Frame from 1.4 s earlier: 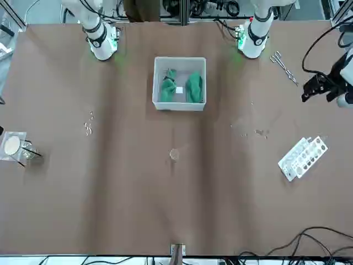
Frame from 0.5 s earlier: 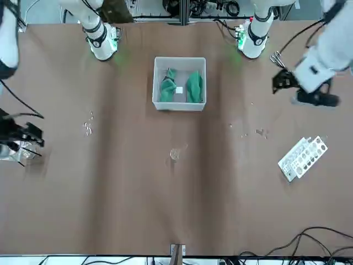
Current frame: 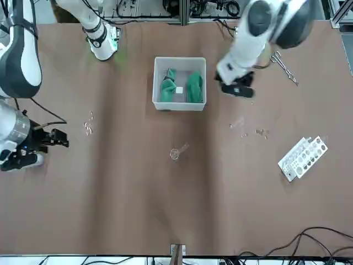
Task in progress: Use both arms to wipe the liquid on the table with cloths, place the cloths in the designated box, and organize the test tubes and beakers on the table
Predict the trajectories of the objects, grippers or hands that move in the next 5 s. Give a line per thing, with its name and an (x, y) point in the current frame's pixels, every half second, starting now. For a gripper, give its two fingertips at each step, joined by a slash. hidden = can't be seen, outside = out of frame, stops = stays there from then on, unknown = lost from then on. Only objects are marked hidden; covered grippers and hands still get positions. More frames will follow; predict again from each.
green cloth: (194, 88) (194, 88) (194, 88) (194, 88) (194, 88) (196, 91) (209, 105) hidden (229, 119) (233, 119) (254, 118)
left gripper: (68, 146)/(67, 141) (99, 133)/(97, 128) (131, 120)/(128, 115) (162, 107)/(158, 102) (145, 123)/(137, 118) (142, 125)/(134, 119) (154, 112)/(146, 107) (173, 88)/(163, 85) (177, 93)/(166, 88) (174, 99)/(165, 93) (171, 98)/(166, 95)
right gripper: (216, 80)/(218, 77) (206, 85)/(212, 82) (196, 89)/(205, 87) (186, 94)/(199, 92) (190, 90)/(196, 91) (193, 92)/(197, 93) (207, 103)/(211, 104) (226, 118)/(230, 120) (230, 121)/(233, 123) (233, 121)/(236, 123) (253, 122)/(256, 124)

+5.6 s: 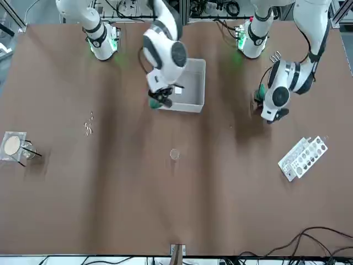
green cloth: (157, 99) (120, 119) (94, 129) (79, 131) (88, 132) (103, 132) (103, 132) (86, 127) (86, 122) (100, 122) (101, 126)
green cloth: (261, 96) (253, 97) (233, 117) (234, 121) (255, 112) (274, 105) (259, 105) (228, 97) (205, 86) (199, 81) (191, 91)
left gripper: (161, 100)/(157, 98) (124, 118)/(121, 116) (98, 129)/(97, 126) (80, 131)/(79, 127) (90, 130)/(89, 126) (107, 128)/(105, 125) (104, 129)/(103, 126) (84, 127)/(83, 124) (82, 121)/(81, 118) (97, 122)/(96, 119) (99, 128)/(98, 125)
right gripper: (259, 100)/(263, 102) (250, 102)/(253, 103) (231, 120)/(235, 121) (233, 125)/(236, 127) (255, 117)/(258, 119) (272, 109)/(276, 111) (256, 104)/(260, 106) (224, 91)/(228, 92) (201, 77)/(205, 78) (196, 75)/(200, 76) (190, 82)/(194, 83)

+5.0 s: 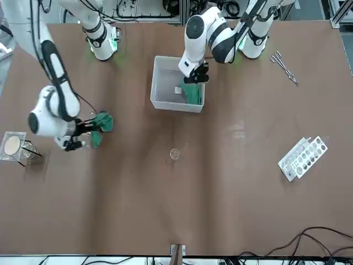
green cloth: (101, 126) (81, 129) (96, 132) (94, 130) (81, 124) (94, 120) (107, 122) (93, 124) (98, 121) (102, 117) (104, 114)
left gripper: (99, 128)/(98, 125) (77, 130)/(76, 127) (100, 133)/(99, 130) (95, 132)/(94, 129) (77, 124)/(76, 121) (92, 121)/(91, 117) (106, 123)/(105, 120) (91, 128)/(90, 124) (96, 125)/(95, 121) (101, 122)/(100, 119) (99, 119)/(98, 116)
right gripper: (190, 82)/(194, 83) (186, 83)/(200, 84) (194, 114)/(200, 116) (189, 134)/(193, 138) (182, 143)/(186, 146) (180, 147)/(184, 149) stops

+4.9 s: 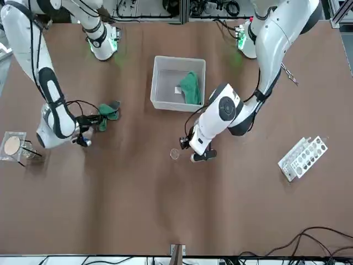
green cloth: (109, 114) (83, 114) (92, 114) (105, 112) (133, 99) (160, 85) (168, 86) (170, 89) stops
clear glass test tube: (179, 151) (180, 148) (198, 140) (221, 135) (263, 137) (305, 139) (319, 141) (322, 143) (321, 144) (319, 144) (318, 145)
left gripper: (104, 119)/(103, 116) (79, 118)/(78, 115) (90, 117)/(88, 114) (104, 113)/(103, 110) (135, 97)/(134, 94) (165, 81)/(165, 78) (165, 96)/(168, 89) (154, 124)/(162, 114) (149, 153)/(161, 138) (156, 159)/(163, 139) (162, 161)/(165, 139)
right gripper: (181, 147)/(183, 149) (182, 145)/(184, 146) (199, 137)/(202, 138) (222, 130)/(224, 132) (266, 131)/(268, 133) (310, 132)/(311, 134) (325, 134)/(327, 136) (329, 137)/(331, 139) (328, 138)/(330, 140) (326, 138)/(327, 140) (325, 139)/(327, 142)

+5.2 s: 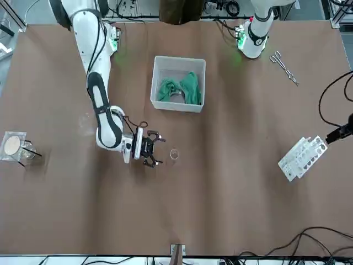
small glass beaker: (174, 155) (174, 155) (174, 155) (174, 155) (174, 155) (168, 160) (154, 170) (123, 176) (83, 173) (42, 157) (14, 142)
left gripper: (163, 162)/(166, 141) (168, 168)/(170, 148) (170, 167)/(173, 147) (174, 166)/(176, 149) (177, 165)/(179, 151) (172, 168)/(174, 156) (157, 177)/(160, 165) (128, 185)/(131, 172) (88, 182)/(93, 168) (49, 166)/(54, 153) (22, 151)/(28, 138)
right gripper: (325, 141)/(328, 144) (320, 126)/(323, 130) (312, 104)/(314, 109) (301, 103)/(302, 108) (292, 102)/(292, 107) (292, 103)/(293, 108) stops

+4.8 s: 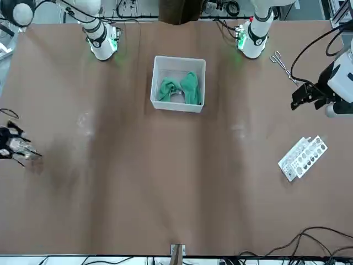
small glass beaker: (17, 145) (10, 136) (7, 136) (6, 137) (5, 137) (5, 137) (6, 137) (6, 137) (6, 137) (6, 137) hidden
left gripper: (25, 155)/(31, 141) (17, 145)/(23, 132) (12, 144)/(18, 132) (10, 145)/(17, 134) (10, 146)/(16, 135) (9, 148)/(16, 133) (5, 149)/(16, 129) (0, 141)/(6, 121) (0, 146)/(4, 124) (39, 180)/(42, 156) (56, 187)/(66, 166)

